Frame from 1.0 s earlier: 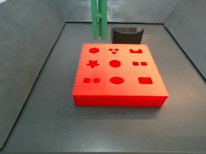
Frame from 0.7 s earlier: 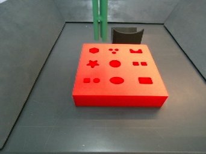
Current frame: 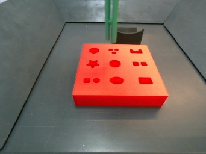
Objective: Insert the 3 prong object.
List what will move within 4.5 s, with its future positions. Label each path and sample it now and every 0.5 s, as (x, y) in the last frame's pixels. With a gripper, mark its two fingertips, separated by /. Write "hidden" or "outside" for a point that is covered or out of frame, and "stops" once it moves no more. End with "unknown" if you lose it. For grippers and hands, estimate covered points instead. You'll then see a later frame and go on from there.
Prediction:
green three-prong peg: (112, 13) (114, 12) (115, 12) (118, 15) (120, 19) (118, 23) (117, 26) (116, 31) (115, 38) (115, 41)
gripper: outside outside outside outside (126, 4)/(116, 1) (123, 14)/(114, 10) (122, 16)/(113, 12) (122, 20)/(113, 15) (121, 31)/(113, 26) (120, 33)/(112, 28)

